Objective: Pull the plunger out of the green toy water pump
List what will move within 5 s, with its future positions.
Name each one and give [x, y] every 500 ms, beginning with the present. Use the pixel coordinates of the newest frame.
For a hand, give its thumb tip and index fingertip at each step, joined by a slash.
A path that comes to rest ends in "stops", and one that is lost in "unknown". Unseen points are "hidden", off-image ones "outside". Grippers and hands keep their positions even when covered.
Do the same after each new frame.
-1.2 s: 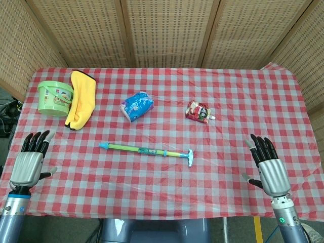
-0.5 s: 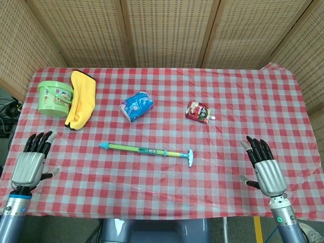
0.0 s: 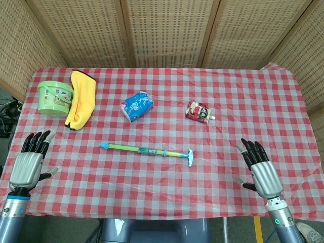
green toy water pump: [147, 151] [147, 151] [147, 151] [147, 151] [147, 151] [148, 151] [149, 148] [148, 144] [147, 140] [149, 139] [150, 142]
left robot hand: [58, 169]/[55, 132] [59, 168]/[56, 132] [59, 168]/[56, 131] [58, 167]/[55, 130] [58, 167]/[55, 130] [58, 167]/[55, 130] [60, 167]/[56, 131] [73, 157]/[72, 126] [90, 145]/[91, 120] [106, 140]/[109, 124] [109, 141]/[113, 127]
right robot hand: [236, 179]/[236, 146] [207, 169]/[203, 137] [183, 165]/[178, 144] [176, 162]/[172, 148] [176, 160]/[174, 149] [179, 158]/[178, 149] [181, 156]/[180, 148] [182, 153]/[181, 144] [183, 149]/[182, 140] [185, 147]/[184, 139] [184, 150]/[184, 142]

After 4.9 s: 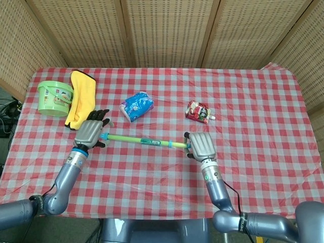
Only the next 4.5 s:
green toy water pump: [150, 142] [150, 142] [150, 142] [150, 141] [150, 139] [152, 136] [156, 135] [161, 134] [165, 135] [168, 137]
left robot hand: [109, 141]/[113, 127] [111, 142]/[115, 130] [114, 142]/[117, 133] [110, 142]/[112, 133] [101, 143]/[104, 134] [93, 145]/[95, 136] [90, 146]/[91, 136] [89, 145]/[90, 134] [88, 148]/[89, 128] [86, 152]/[86, 119]
right robot hand: [184, 150]/[184, 142] [184, 150]/[184, 142] [185, 151]/[185, 143] [189, 149]/[189, 141] [198, 144]/[198, 135] [210, 137]/[210, 128] [220, 135]/[219, 126] [227, 133]/[227, 125] [233, 138]/[235, 121] [239, 147]/[242, 116]

